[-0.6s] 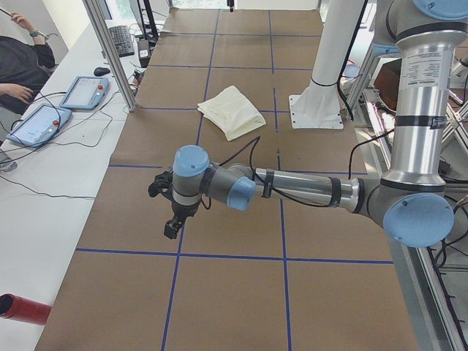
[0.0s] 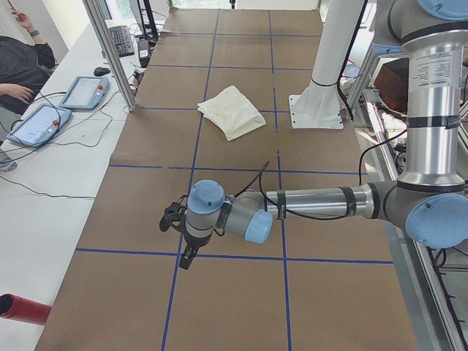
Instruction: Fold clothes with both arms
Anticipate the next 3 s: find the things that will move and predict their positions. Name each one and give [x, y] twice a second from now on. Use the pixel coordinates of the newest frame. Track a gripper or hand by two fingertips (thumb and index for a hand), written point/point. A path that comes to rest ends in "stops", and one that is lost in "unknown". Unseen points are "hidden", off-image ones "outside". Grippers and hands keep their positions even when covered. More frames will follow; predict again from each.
green-handled stick tool: [10, 3] [20, 9] [20, 10] [19, 11] [18, 13] [20, 15] [22, 16]
human hand on the right: [15, 15]/[12, 10] [21, 19]/[20, 16] [21, 19]/[20, 16] [20, 19]/[19, 16] [18, 20]/[17, 17] [16, 20]/[13, 16] [15, 20]/[11, 16]
robot's left gripper: [187, 264]/[200, 241] [195, 267]/[205, 242] [200, 257]/[209, 233] [203, 254]/[211, 229] [206, 256]/[212, 231] stops

